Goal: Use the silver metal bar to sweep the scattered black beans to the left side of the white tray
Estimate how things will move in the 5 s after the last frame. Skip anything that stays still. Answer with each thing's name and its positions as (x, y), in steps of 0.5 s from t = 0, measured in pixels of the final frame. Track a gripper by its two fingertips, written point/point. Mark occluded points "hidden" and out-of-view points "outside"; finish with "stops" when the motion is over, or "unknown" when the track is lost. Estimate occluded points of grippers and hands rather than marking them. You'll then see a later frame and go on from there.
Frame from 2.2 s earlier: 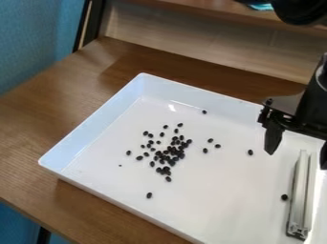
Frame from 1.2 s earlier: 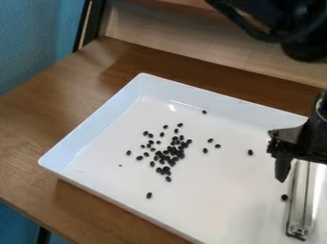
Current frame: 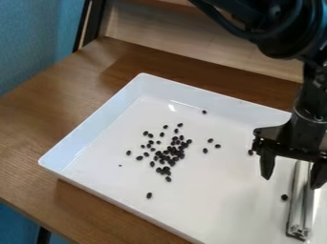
silver metal bar: (302, 194) (302, 194) (302, 194) (300, 194) (291, 191) (239, 174) (188, 156) (149, 143) (119, 132) (163, 108) (185, 142)
black beans: (170, 152) (170, 152) (170, 152) (170, 152) (170, 152) (166, 152) (162, 151) (159, 151) (156, 151) stops
black robot gripper: (266, 179)/(314, 188) (270, 184)/(319, 194) (274, 189)/(324, 199) (280, 193)/(317, 200) (277, 192)/(304, 196) (226, 174)/(251, 180) (176, 156)/(199, 164) (139, 141)/(160, 149) (110, 129)/(129, 134) (152, 107)/(175, 109) (174, 141)/(197, 144)

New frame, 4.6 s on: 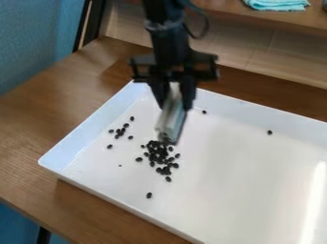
silver metal bar: (174, 109) (188, 150) (169, 148) (131, 142) (125, 131) (134, 130) (156, 167) (163, 172) (121, 162) (93, 151) (138, 115)
black beans: (155, 150) (154, 150) (144, 148) (118, 145) (103, 145) (96, 146) stops
black robot gripper: (163, 108)/(186, 110) (176, 150)/(199, 152) (158, 146)/(180, 150) (122, 138)/(143, 144) (116, 127)/(137, 132) (124, 125)/(147, 131) (146, 161)/(168, 166) (152, 167)/(174, 173) (111, 156)/(133, 162) (84, 144)/(106, 150) (128, 111)/(151, 116)

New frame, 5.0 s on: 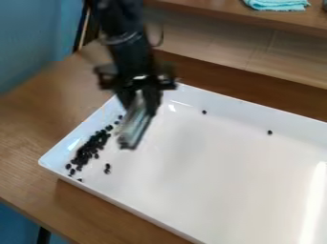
silver metal bar: (138, 115) (214, 112) (253, 126) (271, 144) (272, 149) (261, 146) (231, 137) (172, 120) (119, 108) (122, 106) (190, 133)
black robot gripper: (128, 111)/(151, 116) (203, 112)/(227, 117) (242, 128)/(266, 132) (259, 146)/(283, 151) (260, 151)/(284, 156) (249, 148)/(272, 153) (220, 138)/(242, 143) (161, 119)/(181, 123) (109, 105)/(129, 110) (112, 102)/(133, 107) (182, 130)/(204, 136)

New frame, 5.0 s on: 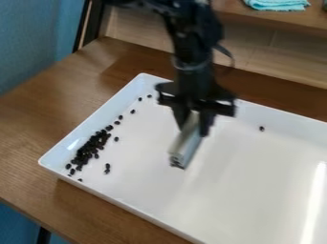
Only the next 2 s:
silver metal bar: (190, 133) (214, 152) (234, 153) (253, 154) (272, 155)
black robot gripper: (182, 130)/(204, 136) (205, 150)/(227, 156) (224, 152)/(246, 158) (242, 154)/(265, 160) (261, 156)/(284, 162)

